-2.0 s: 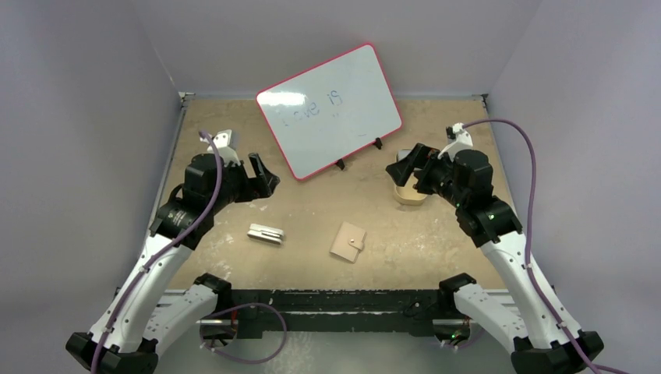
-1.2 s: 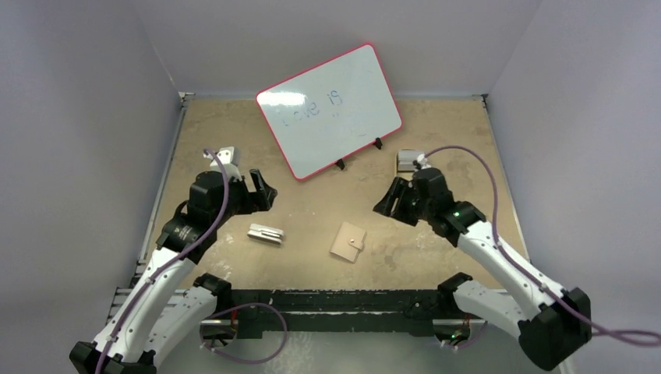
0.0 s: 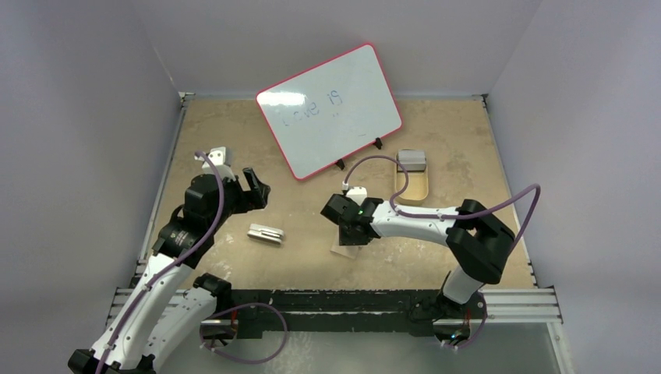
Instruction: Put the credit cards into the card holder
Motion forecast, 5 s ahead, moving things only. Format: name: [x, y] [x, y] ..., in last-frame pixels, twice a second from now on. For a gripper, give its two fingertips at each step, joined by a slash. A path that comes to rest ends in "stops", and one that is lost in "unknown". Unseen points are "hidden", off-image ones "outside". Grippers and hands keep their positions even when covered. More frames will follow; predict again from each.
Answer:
beige card holder: [348, 242] [344, 235] [332, 212] [326, 202] [325, 197] [331, 198] [332, 201] [328, 209] [322, 216] [319, 220] [319, 225]
robot's left gripper: [241, 190]/[268, 187] [242, 190]/[269, 187] [254, 195]/[276, 192] [297, 196]/[310, 192] [309, 196]/[310, 195] [307, 197]/[310, 196] [313, 192]/[320, 186] [320, 195]/[321, 195] [313, 209]/[314, 209] [313, 213]/[314, 213] [313, 216]/[314, 216]
robot's right gripper: [347, 240]/[355, 240] [352, 236]/[352, 236] [341, 216]/[341, 216] [332, 200]/[332, 200] [329, 198]/[329, 198] [341, 198]/[341, 198] [337, 200]/[337, 200] [338, 199]/[338, 199] [337, 195]/[339, 194] [324, 221]/[335, 220] [322, 229]/[329, 229]

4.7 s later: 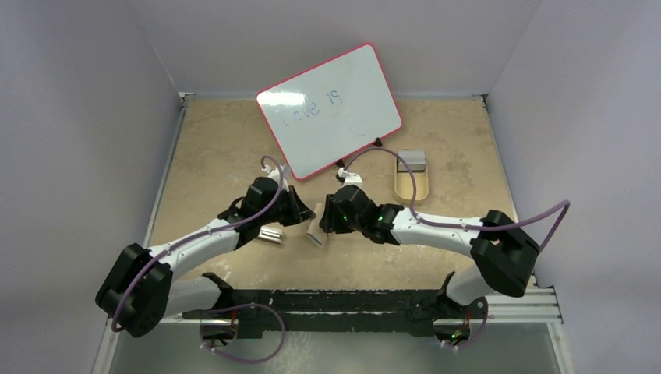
beige card holder: [319, 224] [319, 226] [323, 225] [323, 227] [323, 228] [324, 229] [326, 233] [332, 232] [339, 232] stops
robot's left gripper: [313, 215]/[314, 214] [313, 216]/[314, 216] [312, 219]/[313, 218] [312, 221]/[313, 221] [312, 222]/[313, 222] [300, 220]/[311, 217] [302, 213]/[316, 209] [304, 219]/[317, 216] [309, 226]/[321, 223] [323, 224]/[325, 223] [324, 220]/[325, 220]
robot's right gripper: [321, 223]/[332, 223] [324, 228]/[326, 228] [338, 224]/[338, 224] [331, 219]/[343, 220] [335, 226]/[344, 226] [339, 221]/[339, 221] [330, 219]/[330, 219] [360, 222]/[360, 222] [370, 231]/[370, 231] [371, 232]/[371, 232] [359, 211]/[370, 214]

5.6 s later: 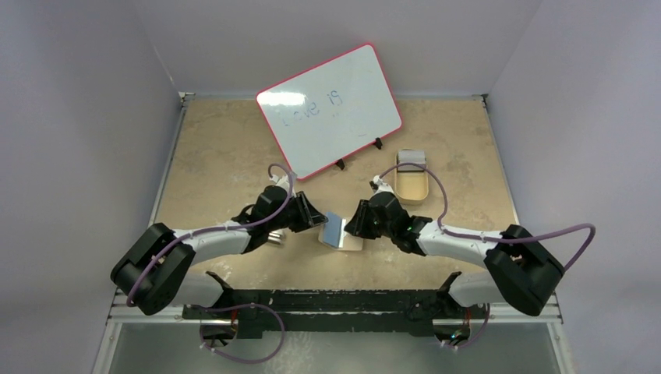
robot's right gripper: [346, 228]/[350, 228] [343, 230]/[347, 230] [342, 230]/[346, 230] [339, 230]/[344, 230] [332, 223]/[346, 224] [328, 230]/[342, 231] [326, 231]/[340, 231] [333, 230]/[342, 231] [328, 226]/[343, 227] stops

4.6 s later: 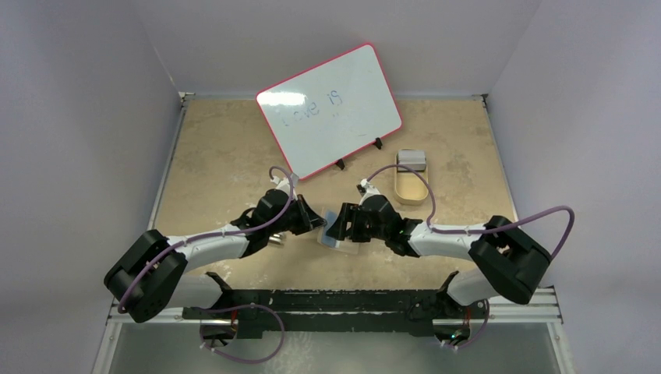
beige card holder: [339, 230] [339, 231] [338, 233] [338, 234] [337, 236] [337, 237] [338, 239] [339, 242] [341, 244] stops
robot's left gripper: [325, 222]/[326, 222] [325, 222]/[326, 222] [323, 224]/[325, 224] [322, 226]/[323, 226] [320, 227]/[320, 227] [320, 226]/[321, 226] [321, 229]/[322, 229] [324, 230]/[324, 230] [325, 233]/[325, 233] stops
robot's right gripper: [328, 233]/[343, 233] [326, 230]/[342, 231] [325, 233]/[340, 234] [330, 234]/[346, 236] [350, 233]/[368, 235] [362, 189]/[385, 183] [388, 148]/[412, 135] [414, 156]/[429, 140] [409, 167]/[416, 152] stops

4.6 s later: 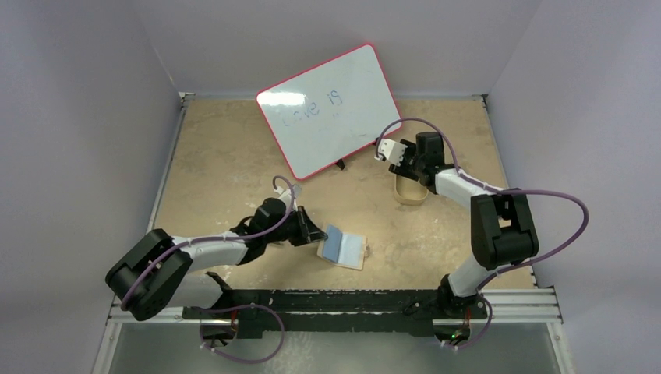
tan oval tray with card stack: [411, 178] [412, 177] [412, 175] [413, 173] [413, 172] [414, 170] [415, 169] [415, 166] [415, 163] stops
robot's right gripper: [407, 166]/[413, 152] [407, 164]/[412, 152] [410, 163]/[414, 152] [412, 160]/[415, 152] [413, 149]/[414, 148] [403, 159]/[410, 145] [409, 159]/[415, 146] [414, 154]/[416, 148] [417, 148]/[417, 148] [412, 137]/[412, 137] [379, 129]/[379, 129]

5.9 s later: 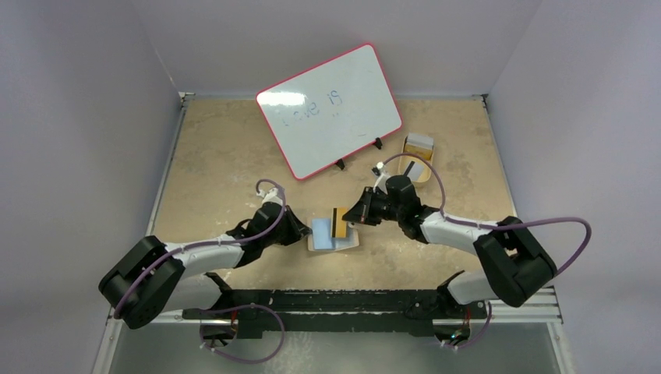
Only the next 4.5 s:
gold credit card with black stripe: [340, 223] [340, 226] [340, 227] [338, 230] [336, 232] [335, 235] [333, 235] [332, 235] [328, 235] [323, 236]
robot's right gripper: [343, 216]/[343, 216] [343, 219]/[343, 219] [343, 221]/[343, 221] [343, 221]/[343, 221] [341, 224]/[341, 224] [339, 228]/[339, 228] [335, 229]/[335, 229] [335, 225]/[345, 226] [327, 231]/[334, 231] [326, 231]/[332, 232]

